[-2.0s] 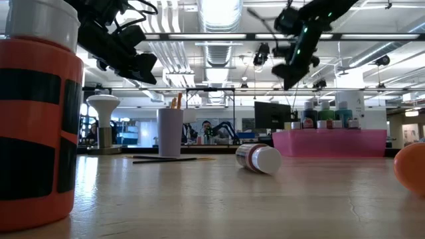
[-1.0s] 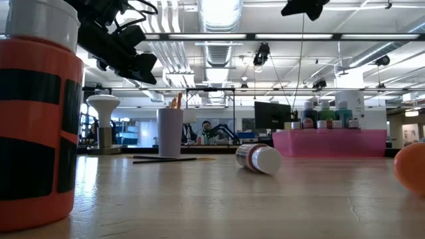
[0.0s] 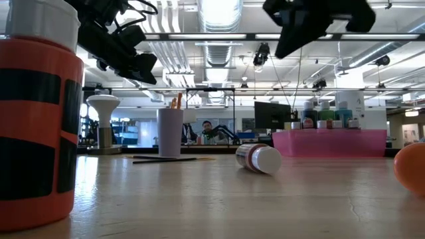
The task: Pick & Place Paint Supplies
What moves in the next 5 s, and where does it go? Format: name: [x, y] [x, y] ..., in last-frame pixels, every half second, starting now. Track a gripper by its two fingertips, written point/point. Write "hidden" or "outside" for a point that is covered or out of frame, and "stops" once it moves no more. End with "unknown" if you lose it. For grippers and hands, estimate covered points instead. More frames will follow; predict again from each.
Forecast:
small red-brown paint bottle with white cap: [258, 159] [258, 159] [258, 159] [258, 159] [258, 159] [259, 158] [255, 147] [245, 118] [235, 90] [232, 59] [233, 27]
robot's left gripper: [148, 80]/[155, 81] [148, 80]/[155, 81] [148, 80]/[155, 81] [148, 80]/[155, 81] [148, 80]/[155, 81] [148, 80]/[155, 81] [148, 79]/[155, 81] [148, 80]/[155, 81] [148, 79]/[155, 81] [153, 78]/[161, 76] [174, 75]/[179, 72]
robot's right gripper: [278, 57]/[278, 57] [263, 82]/[252, 77] [262, 69]/[249, 64] [263, 99]/[251, 94] [268, 125]/[243, 118] [263, 149]/[233, 142] [267, 169]/[241, 164] [259, 155]/[244, 151] [257, 124]/[243, 120] [249, 90]/[237, 90] [245, 54]/[233, 58]

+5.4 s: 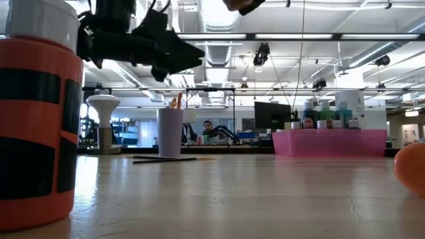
small red-brown paint bottle with white cap: [234, 1] hidden hidden [258, 0] stops
robot's left gripper: [202, 63]/[205, 55] [232, 35]/[233, 20] outside outside outside outside outside outside stops

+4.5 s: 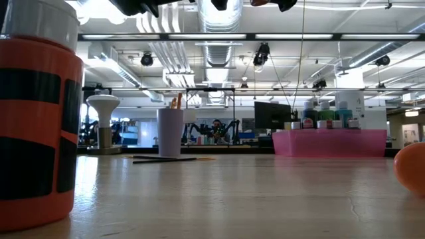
small red-brown paint bottle with white cap: [258, 0] [258, 0] [258, 2] [257, 5] [256, 7] [256, 8] [256, 10] [256, 11] [256, 12] [255, 13] [254, 19]
robot's left gripper: outside outside outside outside outside [268, 1]/outside outside [268, 1]/outside [268, 2]/outside [268, 2]/outside [252, 25]/[260, 19]
robot's right gripper: outside outside outside outside/[253, 1] outside outside outside outside outside outside outside

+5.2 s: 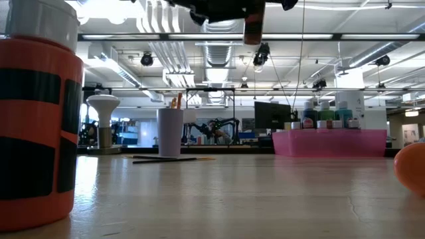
small red-brown paint bottle with white cap: [254, 23] [280, 52] [297, 77] [301, 100] [301, 117] [300, 130] [301, 136] stops
robot's left gripper: [245, 18]/[253, 9] [218, 34]/[230, 31] [210, 46]/[224, 43] [210, 47]/[223, 44] [209, 48]/[223, 46] [209, 49]/[222, 47] [208, 50]/[221, 49] stops
robot's right gripper: outside [271, 35]/[272, 36] [288, 64]/[292, 64] [294, 89]/[300, 89] [292, 106]/[298, 105] [293, 119]/[299, 119] [295, 128]/[301, 127] [293, 128]/[302, 126] [291, 128]/[304, 126] [290, 120]/[303, 118] [289, 78]/[301, 78]

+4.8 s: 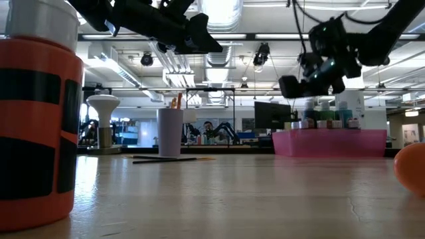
robot's left gripper: [207, 51]/[221, 50] [207, 52]/[221, 50] [207, 52]/[221, 51] [207, 52]/[221, 51] [207, 52]/[221, 51] [207, 52]/[221, 51] [207, 53]/[221, 50] [207, 55]/[221, 50] [206, 60]/[220, 57] [205, 64]/[219, 59] [204, 64]/[219, 60]
robot's right gripper: [289, 98]/[301, 97] [288, 50]/[298, 53] [274, 25]/[275, 33] [271, 28]/[269, 31] [281, 9]/[281, 9] [331, 47]/[320, 48] [361, 44]/[329, 51] [408, 79]/[360, 84] outside/[385, 112] outside/[406, 146] outside/[419, 176]

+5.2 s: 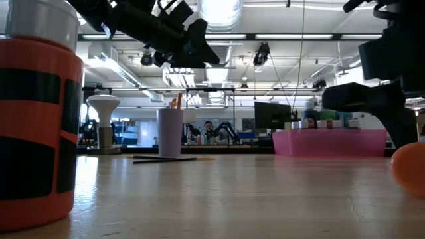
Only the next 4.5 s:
orange paint bottle with orange cap: [418, 169] [415, 169] [409, 168] [386, 155] [314, 103] [272, 45] [272, 43] [272, 42] [272, 41] [269, 38]
robot's left gripper: [204, 66]/[218, 62] [204, 66]/[218, 62] [204, 66]/[218, 62] [205, 69]/[219, 63] [214, 82]/[225, 68] [240, 82]/[242, 51] [259, 68]/[257, 34] [270, 57]/[266, 20] [271, 54]/[267, 22] [273, 54]/[269, 21]
robot's right gripper: outside/[424, 178] outside/[407, 172] outside/[403, 171] outside/[415, 171] [318, 91]/[307, 83] [283, 39]/[276, 30] [283, 36]/[275, 27] [283, 37]/[276, 28] [283, 37]/[275, 27] [280, 33]/[273, 24]

